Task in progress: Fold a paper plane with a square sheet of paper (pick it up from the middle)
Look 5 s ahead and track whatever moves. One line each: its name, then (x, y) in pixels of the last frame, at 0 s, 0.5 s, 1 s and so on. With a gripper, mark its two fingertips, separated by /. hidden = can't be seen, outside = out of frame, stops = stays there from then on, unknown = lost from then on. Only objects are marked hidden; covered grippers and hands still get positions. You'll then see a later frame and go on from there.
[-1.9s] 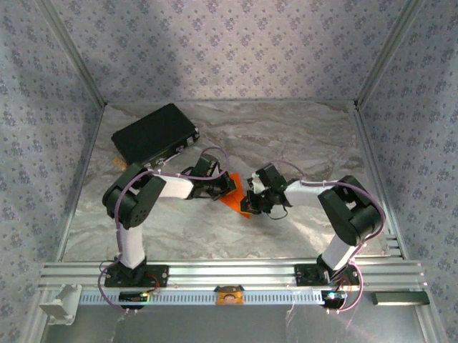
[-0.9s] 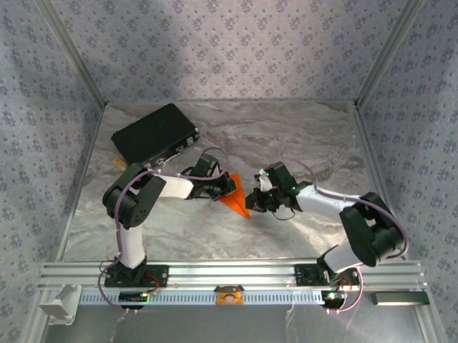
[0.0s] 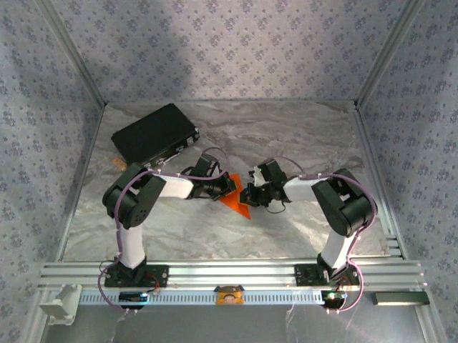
robot's left gripper: (235, 189)/(235, 189) (236, 189)/(236, 189) (236, 191)/(236, 191) (226, 182)/(226, 182) (220, 174)/(220, 174) (215, 167)/(215, 167) (234, 182)/(234, 182) stops
robot's right gripper: (239, 202)/(240, 202) (240, 201)/(240, 201) (240, 201)/(240, 201) (240, 201)/(240, 201) (240, 201)/(240, 201) (240, 202)/(241, 202) (241, 202)/(241, 202) (240, 202)/(240, 202) (233, 197)/(233, 197) (242, 205)/(242, 206) (251, 216)/(252, 216)

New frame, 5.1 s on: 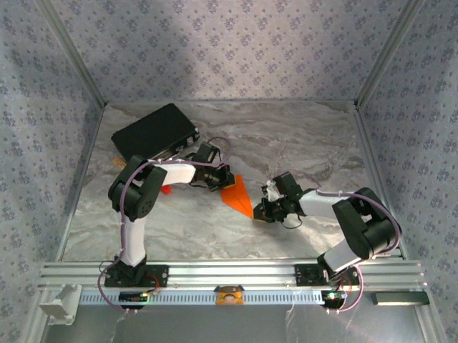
robot's right gripper: (253, 218)/(253, 218) (254, 217)/(255, 217) (246, 214)/(247, 214) (255, 218)/(256, 218) (238, 196)/(239, 196) (233, 196)/(234, 196) (244, 209)/(245, 209) (256, 212)/(260, 214) (255, 214)/(260, 216) stops

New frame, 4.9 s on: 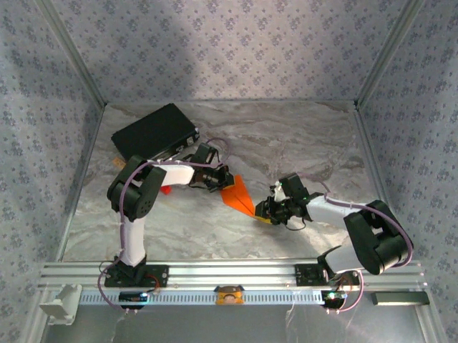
orange folded paper: (237, 195) (237, 195) (237, 195) (237, 194) (237, 194) (238, 192) (243, 168) (244, 179) (245, 190) (244, 193) (243, 195)
robot's left gripper: (233, 185)/(233, 185) (233, 185)/(233, 185) (233, 185)/(233, 185) (233, 185)/(233, 185) (233, 185)/(233, 185) (230, 180)/(233, 178) (212, 170)/(220, 167) (181, 164)/(189, 160) (171, 168)/(181, 163) (173, 170)/(183, 164) (186, 172)/(193, 167)
robot's right gripper: (254, 215)/(259, 218) (255, 216)/(261, 220) (253, 215)/(258, 218) (250, 208)/(254, 211) (250, 204)/(253, 206) (253, 204)/(254, 204) (258, 186)/(259, 186) (264, 194)/(264, 194) (248, 212)/(251, 209) (242, 211)/(249, 208) (244, 203)/(246, 204)

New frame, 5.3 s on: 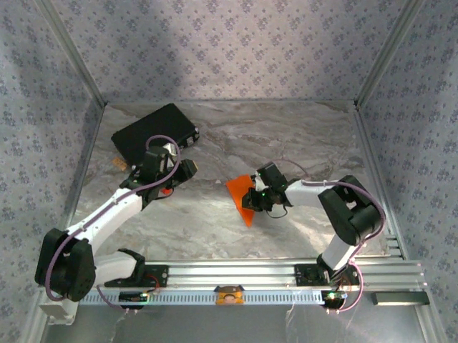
robot's left gripper: (188, 172)/(195, 167) (191, 175)/(197, 172) (208, 175)/(208, 175) (234, 186)/(234, 186) (232, 189)/(232, 189) (228, 191)/(228, 191) (228, 191)/(228, 191) (228, 191)/(228, 191) (228, 191)/(228, 191) (236, 187)/(236, 187) (233, 194)/(233, 194)
robot's right gripper: (242, 206)/(243, 206) (234, 204)/(235, 204) (242, 190)/(243, 191) (259, 194)/(260, 196) (256, 197)/(260, 200) (248, 196)/(255, 201) (244, 195)/(250, 200) (241, 190)/(246, 194) (243, 191)/(244, 192) stops

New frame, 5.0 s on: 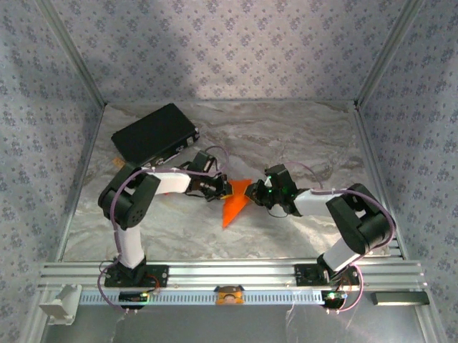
orange folded paper: (236, 199) (237, 198) (238, 197) (241, 196) (243, 193) stops
robot's left gripper: (233, 194)/(233, 194) (232, 196)/(232, 196) (231, 195)/(233, 193) (232, 199)/(240, 200) (234, 206)/(244, 212) (232, 207)/(238, 211) (231, 207)/(235, 210) (231, 207)/(234, 210) (232, 207)/(235, 209) (234, 208)/(234, 208) (236, 211)/(236, 211)
robot's right gripper: (245, 193)/(247, 194) (244, 191)/(247, 192) (246, 192)/(247, 192) (255, 188)/(256, 188) (254, 187)/(254, 187) (253, 186)/(253, 186) (253, 186)/(253, 186) (253, 185)/(253, 186) (253, 185)/(253, 186) (253, 185)/(254, 186) (265, 176)/(271, 183)

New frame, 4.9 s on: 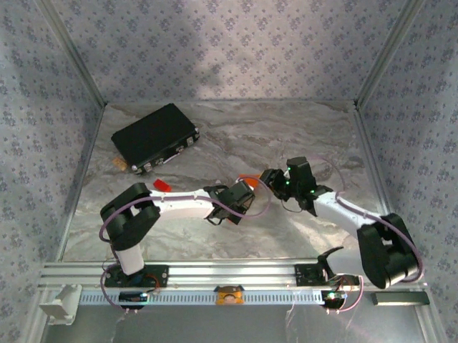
robot's right gripper: (261, 178)/(267, 185) (269, 181)/(276, 188) (262, 184)/(266, 188) (253, 191)/(256, 193) (244, 191)/(245, 192) (244, 190)/(246, 191) (241, 192)/(243, 193) stops

